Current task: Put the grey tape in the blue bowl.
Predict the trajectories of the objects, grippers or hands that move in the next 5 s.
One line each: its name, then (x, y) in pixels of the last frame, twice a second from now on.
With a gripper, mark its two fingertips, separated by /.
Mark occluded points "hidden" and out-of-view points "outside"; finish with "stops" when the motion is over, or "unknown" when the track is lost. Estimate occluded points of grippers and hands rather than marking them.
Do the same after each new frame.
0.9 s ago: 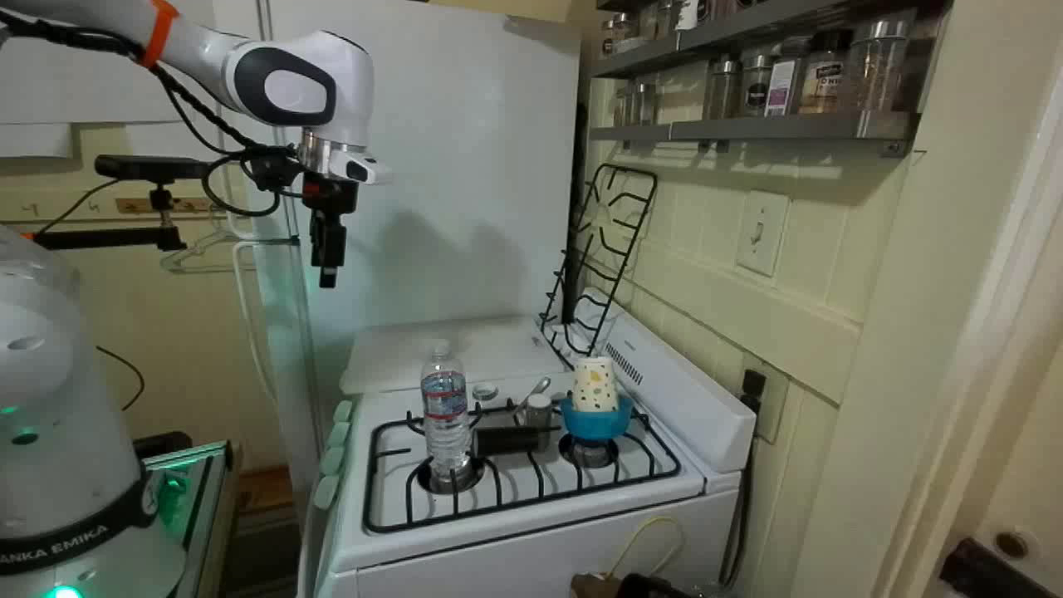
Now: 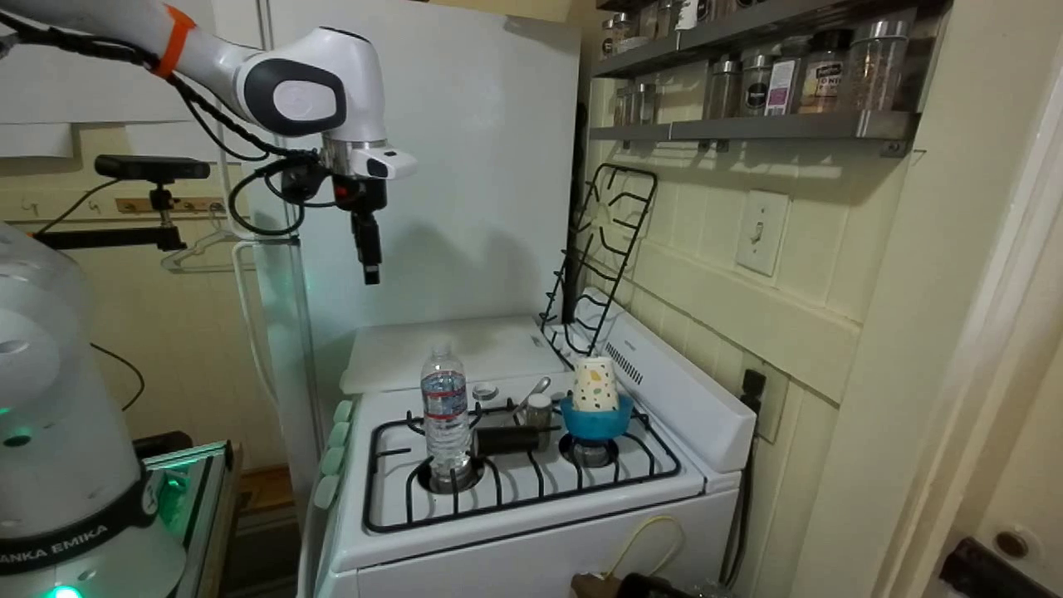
grey tape roll: (485, 392) (485, 392) (485, 392) (485, 392) (485, 392) (485, 392) (485, 392) (485, 392) (485, 392) (490, 389) (507, 377)
gripper: (372, 284)/(365, 264) (435, 312)/(428, 292) (438, 333)/(438, 312) (435, 352)/(454, 330) (438, 381)/(469, 362) (444, 385)/(477, 368) (460, 381)/(499, 366) (459, 385)/(498, 371) (463, 394)/(502, 381) (477, 394)/(499, 387) (495, 382)/(516, 375)

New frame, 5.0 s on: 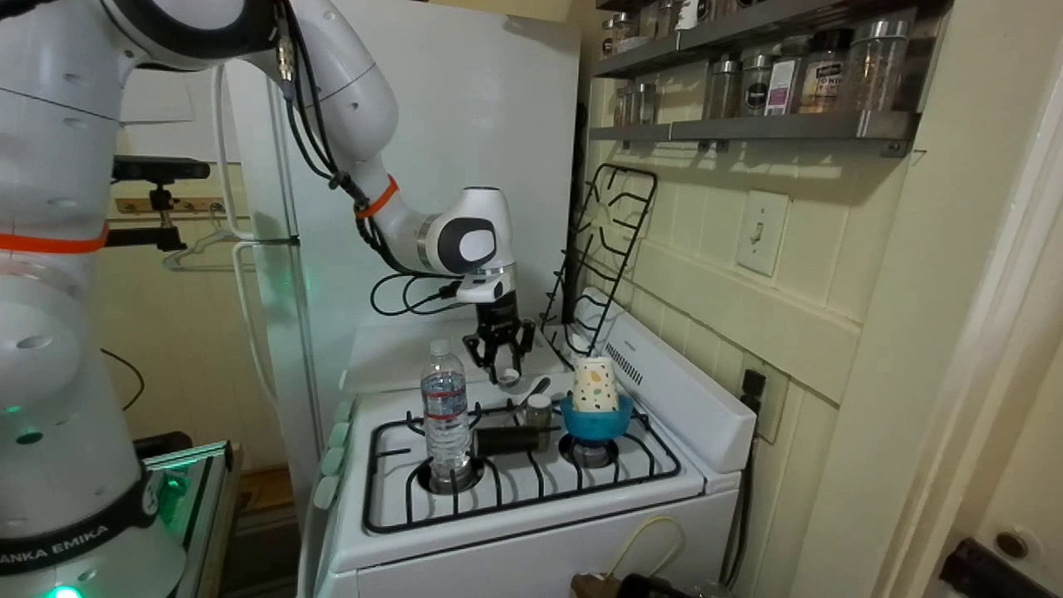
grey tape roll: (507, 377) (539, 338) (545, 343) (549, 350) (559, 348) (565, 360) (574, 374) (580, 389) hidden hidden hidden
gripper: (495, 382)/(516, 375) (528, 344)/(550, 333) (530, 341)/(553, 329) (535, 357)/(562, 348) (544, 346)/(572, 336) (553, 364)/(583, 357) (559, 363)/(588, 362) (568, 389)/(597, 393) (573, 377)/(601, 382) (569, 385)/(596, 392) (567, 384)/(621, 393)

